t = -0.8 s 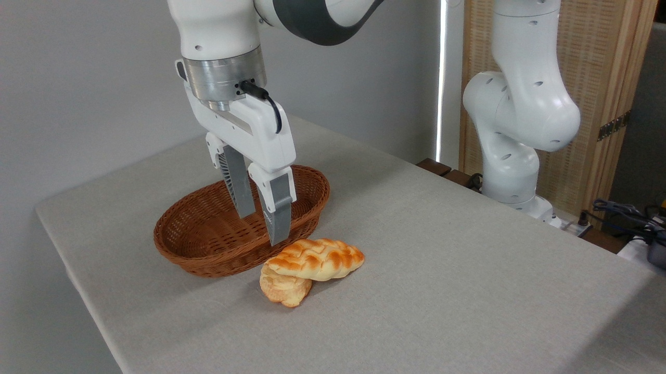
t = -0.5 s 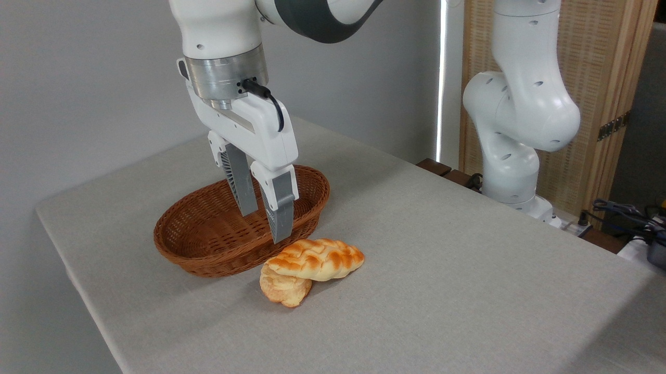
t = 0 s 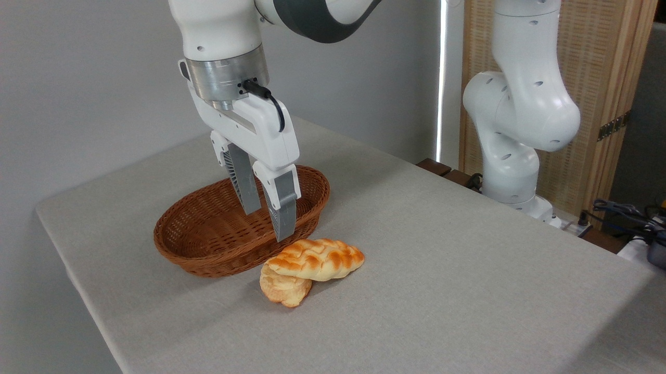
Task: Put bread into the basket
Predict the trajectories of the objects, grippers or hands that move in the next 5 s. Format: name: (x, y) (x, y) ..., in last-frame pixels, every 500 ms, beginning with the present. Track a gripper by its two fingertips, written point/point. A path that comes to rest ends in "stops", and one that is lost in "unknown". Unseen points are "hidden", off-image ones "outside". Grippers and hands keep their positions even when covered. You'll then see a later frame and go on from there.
robot gripper: (285, 238)/(252, 212) (285, 238)/(252, 212) (285, 238)/(252, 212) (289, 240)/(256, 214) (307, 251)/(277, 224) (325, 262)/(298, 234) (335, 269)/(311, 240) (334, 267)/(311, 238) (332, 266)/(310, 237) (329, 274)/(311, 248) (325, 285)/(311, 262)

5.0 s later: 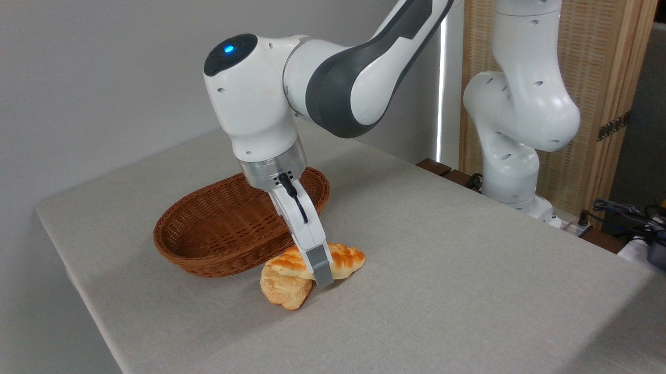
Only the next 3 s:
long braided bread: (317, 262) (313, 253) (276, 199) (258, 199) (250, 219) (247, 239) (247, 239)
robot gripper: (325, 285)/(311, 262) (317, 269)/(305, 248) (281, 213)/(270, 194) (265, 215)/(254, 197) (261, 217)/(244, 194) (267, 222)/(240, 193) (288, 232)/(251, 207)

